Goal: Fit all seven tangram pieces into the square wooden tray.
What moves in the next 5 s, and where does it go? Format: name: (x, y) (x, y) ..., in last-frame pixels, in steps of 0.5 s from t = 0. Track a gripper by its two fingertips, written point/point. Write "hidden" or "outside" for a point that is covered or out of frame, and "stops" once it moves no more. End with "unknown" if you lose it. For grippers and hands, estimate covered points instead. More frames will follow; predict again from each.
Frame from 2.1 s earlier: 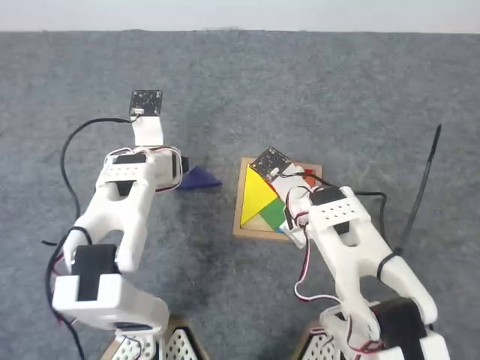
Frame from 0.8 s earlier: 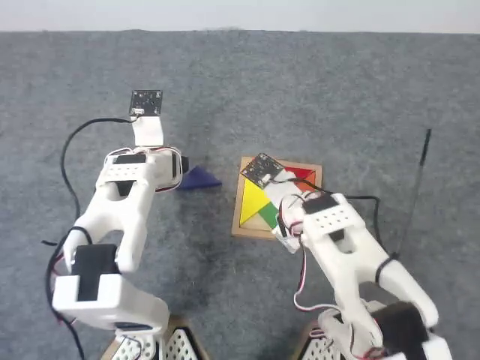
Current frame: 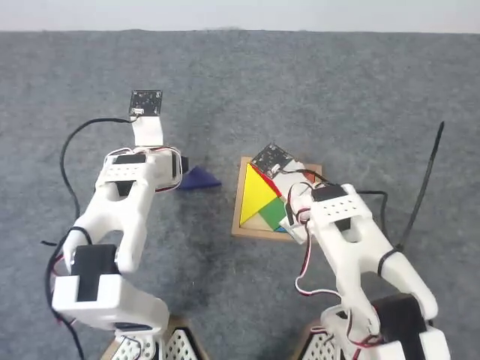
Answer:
square wooden tray: (277, 200) (278, 200) (278, 200) (278, 199) (276, 198) (273, 196) (272, 196) (271, 193) (271, 191) stops
large yellow triangle: (255, 195) (255, 195) (256, 195) (255, 195) (253, 195) (250, 196) (250, 195) (249, 192) (250, 189) stops
large red triangle: (280, 176) (280, 176) (280, 176) (280, 176) (277, 175) (271, 173) (271, 172) (270, 169) (271, 167) stops
green square: (276, 213) (276, 213) (277, 213) (277, 213) (276, 211) (275, 209) (274, 209) (274, 205) (274, 203) stops
light blue triangle: (293, 226) (293, 226) (293, 226) (293, 226) (293, 224) (295, 219) (294, 218) (293, 216) (293, 213) stops
orange parallelogram: (305, 192) (305, 192) (305, 192) (305, 192) (302, 189) (298, 184) (298, 182) (297, 180) hidden hidden hidden
right gripper: (294, 213)/(302, 207) (296, 215)/(303, 207) (298, 217)/(303, 208) (298, 217)/(303, 208) (299, 215)/(303, 205) (301, 209)/(305, 200) (301, 206)/(305, 196) (299, 200)/(304, 192) (301, 199)/(308, 191) (301, 199)/(309, 191) (299, 197)/(306, 189)

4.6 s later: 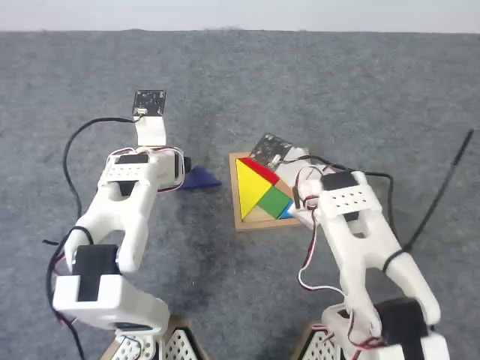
square wooden tray: (271, 191) (271, 188) (271, 186) (271, 184) (271, 184) (271, 184) (271, 184) (272, 184) (275, 184) stops
large yellow triangle: (250, 189) (249, 186) (249, 184) (249, 182) (249, 182) (249, 182) (249, 182) (250, 182) (253, 182) stops
large red triangle: (271, 167) (270, 165) (270, 163) (270, 161) (270, 161) (270, 161) (270, 161) (271, 161) (274, 160) stops
right gripper: (301, 199)/(309, 191) (298, 196)/(306, 189) (295, 194)/(303, 186) (291, 194)/(300, 188) (285, 198)/(294, 193) (277, 198)/(286, 193) (275, 199)/(283, 194) (277, 197)/(286, 193) (283, 192)/(293, 189) (289, 187)/(300, 184) (297, 187)/(307, 184)

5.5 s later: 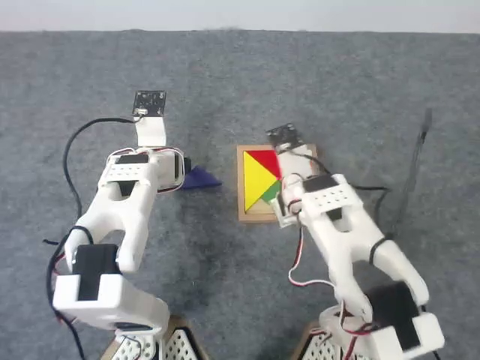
square wooden tray: (277, 183) (277, 183) (277, 183) (277, 183) (277, 183) (276, 181) (277, 181) (275, 180) (273, 178) (271, 174) (270, 171)
large yellow triangle: (256, 181) (256, 181) (256, 181) (256, 181) (256, 181) (255, 180) (254, 179) (253, 178) (251, 176) (249, 174) (248, 171)
large red triangle: (277, 160) (277, 160) (277, 160) (277, 160) (277, 160) (276, 158) (276, 158) (274, 156) (272, 154) (270, 151) (267, 148)
green square: (278, 196) (278, 196) (278, 196) (278, 196) (278, 196) (278, 195) (277, 195) (276, 193) (274, 190) (273, 186) (272, 182)
light blue triangle: hidden (298, 206) (298, 206) (298, 206) (298, 206) (297, 205) (296, 205) (295, 203) (293, 200) (292, 195) (292, 191)
orange parallelogram: hidden hidden (303, 172) (303, 172) (303, 172) (302, 170) (302, 170) (301, 169) (299, 166) (297, 162) (294, 158)
right gripper: (287, 198)/(297, 194) (295, 191)/(305, 187) (305, 187)/(314, 184) (306, 193)/(313, 185) (305, 193)/(310, 184) (305, 192)/(308, 183) (305, 193)/(307, 183) (304, 190)/(306, 181) (302, 187)/(305, 177) (302, 183)/(304, 173) (301, 179)/(304, 170)

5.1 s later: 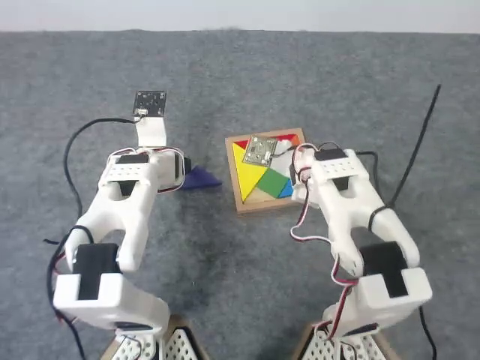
square wooden tray: (269, 170) (270, 167) (270, 168) (271, 168) (269, 170) (267, 174) (268, 174) (269, 174) (275, 178) (279, 178) (283, 178)
large yellow triangle: (247, 171) (248, 167) (248, 167) (248, 167) (247, 168) (246, 168) (247, 169) (247, 169) (251, 175) (257, 176) (260, 178)
large red triangle: (266, 148) (267, 145) (268, 145) (269, 146) (270, 148) (271, 151) (271, 151) (272, 151) (275, 156) (277, 155) (279, 155)
green square: (272, 182) (272, 179) (272, 179) (272, 179) (269, 182) (265, 186) (266, 187) (266, 187) (271, 191) (278, 191) (283, 191)
light blue triangle: (292, 190) (292, 188) (292, 188) (291, 189) (287, 194) (281, 200) (282, 200) (282, 200) (287, 203) (297, 200) (301, 199)
orange parallelogram: (294, 157) (294, 154) (295, 154) hidden hidden (295, 167) (295, 167) hidden (301, 169) (304, 166) (305, 165)
small tan triangle: hidden hidden hidden hidden (283, 163) hidden (281, 172) (281, 172) hidden hidden (293, 172)
left gripper: (170, 175)/(181, 175) (170, 176)/(181, 176) (170, 177)/(181, 177) (170, 177)/(181, 177) (171, 177)/(182, 177) (180, 180)/(191, 182) (198, 190)/(209, 193) (203, 180)/(214, 184) (211, 183)/(221, 187) (216, 198)/(227, 204) (221, 195)/(231, 201)
right gripper: (301, 178)/(304, 169) (301, 177)/(305, 167) (302, 180)/(307, 170) (300, 177)/(306, 168) (294, 183)/(300, 174) (291, 193)/(298, 185) (297, 182)/(305, 175) (293, 181)/(299, 173) (289, 184)/(296, 177) (299, 196)/(305, 188) (307, 183)/(315, 178)

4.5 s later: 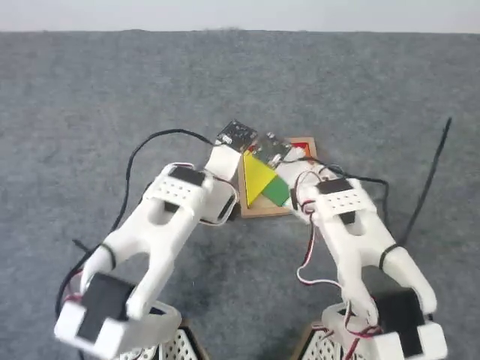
left gripper: (216, 198)/(227, 204) (221, 195)/(231, 201) (237, 186)/(247, 192) (258, 172)/(268, 179) (262, 163)/(272, 169) (263, 155)/(273, 160) (247, 144)/(258, 148) (265, 155)/(275, 160) (262, 160)/(272, 166) (259, 164)/(269, 169) (262, 158)/(271, 164)
right gripper: (299, 196)/(305, 188) (307, 183)/(315, 178) (315, 179)/(325, 175) (323, 179)/(333, 175) (322, 174)/(331, 169) (319, 169)/(329, 165) stops

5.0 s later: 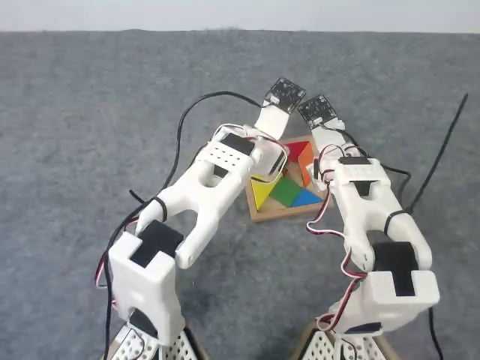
small tan triangle: (295, 173) (295, 173) (295, 173) (295, 173) (295, 173) (295, 173) (295, 173) (294, 172) (293, 168) (291, 165) (286, 160)
left gripper: (262, 158)/(271, 164) (259, 160)/(268, 166) (255, 162)/(265, 168) (257, 167)/(267, 172) (263, 166)/(272, 173) (262, 162)/(271, 168) (262, 169)/(271, 175) (266, 181)/(275, 188) (264, 171)/(273, 178) (262, 162)/(271, 168) (256, 153)/(266, 159)
right gripper: (319, 169)/(329, 165) (319, 169)/(329, 165) (319, 169)/(329, 165) (319, 169)/(329, 165) (319, 169)/(329, 165) (319, 169)/(329, 165) (319, 169)/(329, 165) (320, 169)/(330, 165) (324, 169)/(333, 165) (327, 169)/(337, 166) (329, 170)/(339, 166)

